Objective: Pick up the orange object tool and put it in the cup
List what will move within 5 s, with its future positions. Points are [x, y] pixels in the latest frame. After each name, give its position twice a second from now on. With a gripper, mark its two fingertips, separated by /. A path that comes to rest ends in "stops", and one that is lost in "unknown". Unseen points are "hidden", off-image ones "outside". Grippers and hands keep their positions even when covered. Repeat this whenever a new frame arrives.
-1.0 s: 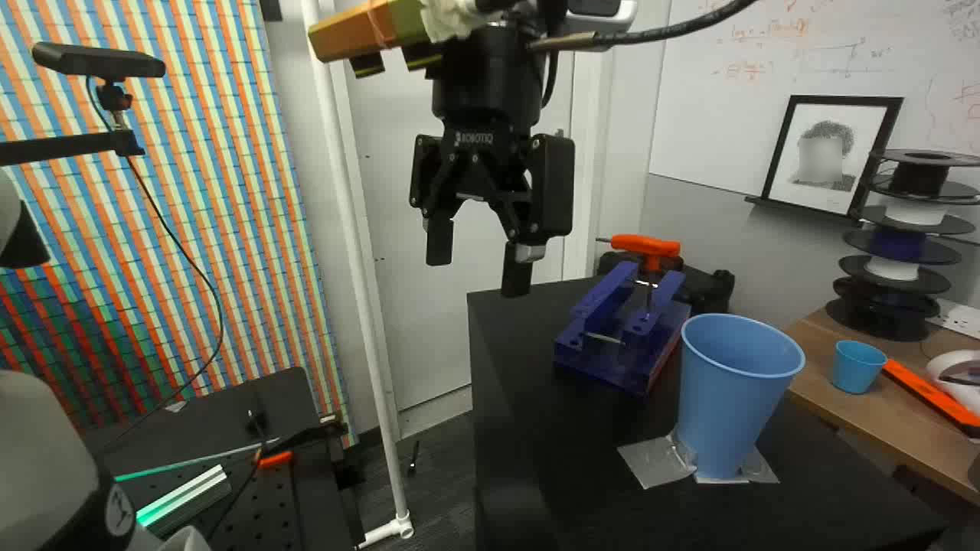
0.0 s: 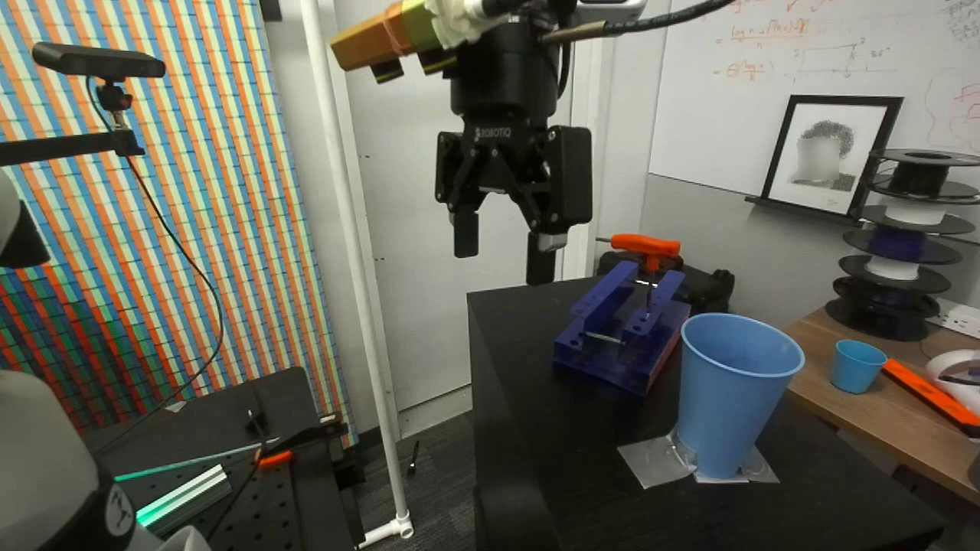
orange T-handle hex key: [648, 272] [648, 272] [648, 272] [648, 272] [648, 272] [648, 272] [645, 267] [645, 248] [645, 221] [659, 193] [676, 166]
gripper: [538, 283]/[468, 260] [638, 212]/[578, 199] [690, 205]/[648, 182] [676, 235]/[654, 204] [663, 255]/[650, 223] [655, 266]/[650, 253] [652, 261]/[648, 253] [654, 240]/[650, 232] [652, 210]/[647, 204] [653, 192]/[647, 185] [684, 145]/[677, 139]

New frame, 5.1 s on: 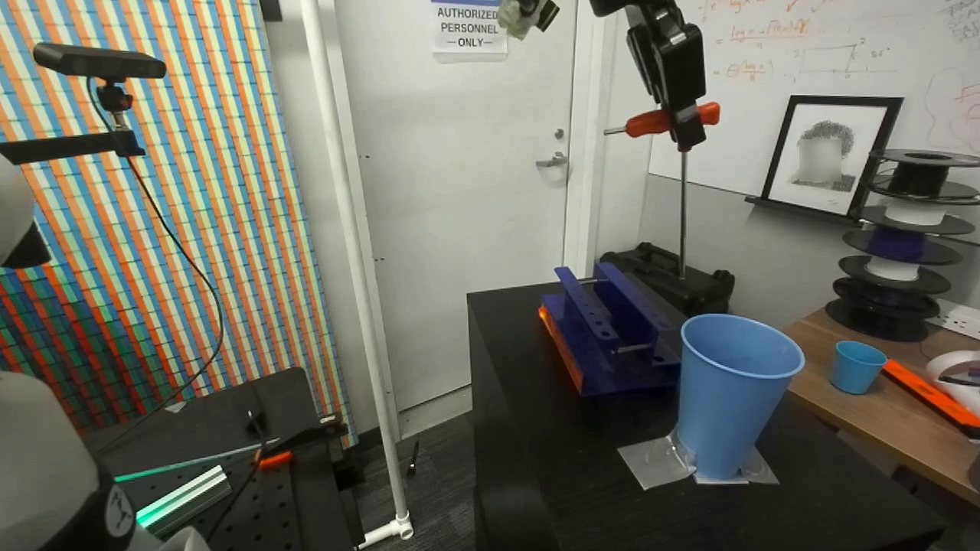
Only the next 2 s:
orange T-handle hex key: [678, 162] [726, 195] [738, 260] [691, 351] [695, 347]
gripper: [692, 145]/[684, 139] [747, 174]/[739, 167] [767, 237]/[759, 227] [765, 286]/[740, 254] [669, 205]/[625, 173]

